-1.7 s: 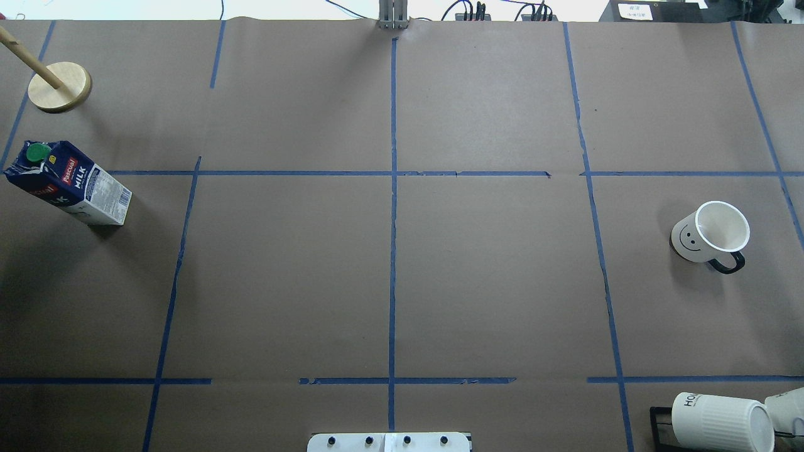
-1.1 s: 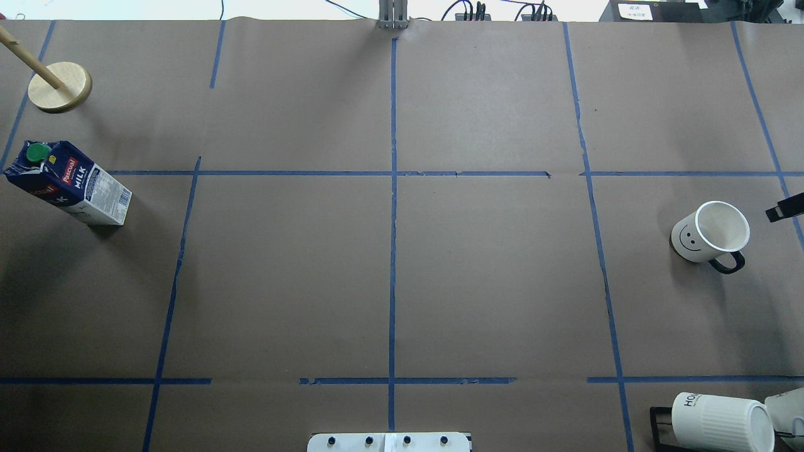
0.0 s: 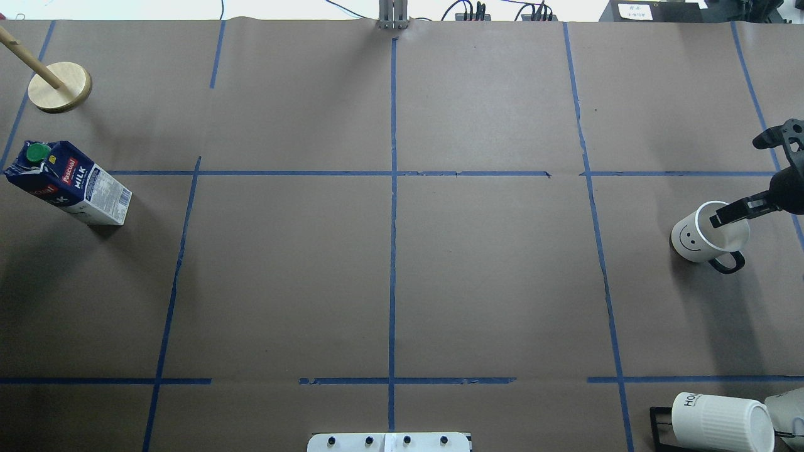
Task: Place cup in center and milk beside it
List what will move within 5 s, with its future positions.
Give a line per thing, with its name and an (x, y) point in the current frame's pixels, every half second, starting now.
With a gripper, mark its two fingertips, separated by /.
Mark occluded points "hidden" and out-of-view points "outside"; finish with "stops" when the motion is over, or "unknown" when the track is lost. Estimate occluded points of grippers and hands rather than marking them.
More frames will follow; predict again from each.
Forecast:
white mug with black handle: (710, 235) (702, 231) (654, 210) (532, 192) (441, 184) (420, 192) (417, 199) stops
robot's right gripper: (712, 223)/(748, 213) (713, 226)/(722, 224) (686, 209)/(689, 209) (548, 192)/(551, 193) (455, 186)/(458, 187) (438, 196)/(442, 197) (433, 200)/(441, 202) (444, 162)/(486, 173) (552, 114)/(607, 116) (735, 125)/(784, 115) outside

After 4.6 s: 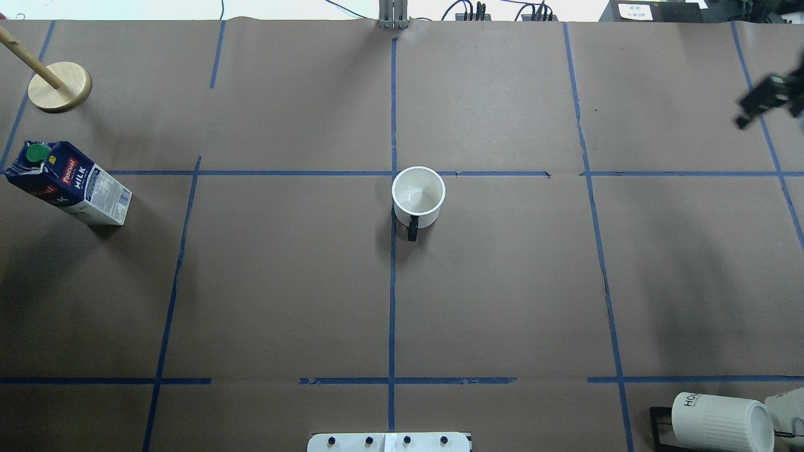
blue and white milk carton: (70, 183) (70, 183) (70, 183) (70, 183) (70, 183) (71, 185) (107, 184) (188, 179) (270, 175) (339, 179) (355, 181)
robot's left gripper: outside outside outside/(12, 143) outside/(51, 163) (14, 161)/(66, 166) (32, 165)/(77, 171) (57, 162)/(78, 165) (96, 132)/(120, 133) (250, 155)/(274, 153) (335, 161)/(358, 159) (343, 169)/(367, 168)
robot's right gripper: (770, 134)/outside outside outside outside stops

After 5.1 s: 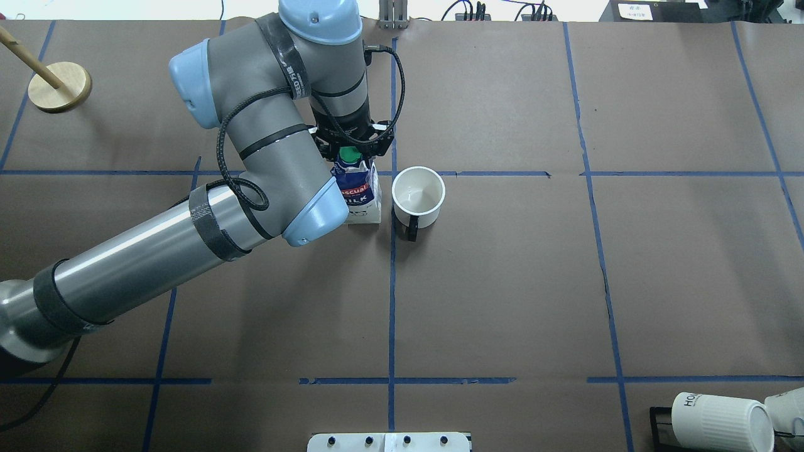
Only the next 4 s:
robot's left gripper: (341, 169)/(369, 168) (329, 159)/(380, 157) (246, 142)/(305, 145) (43, 133)/(98, 148) outside outside outside stops

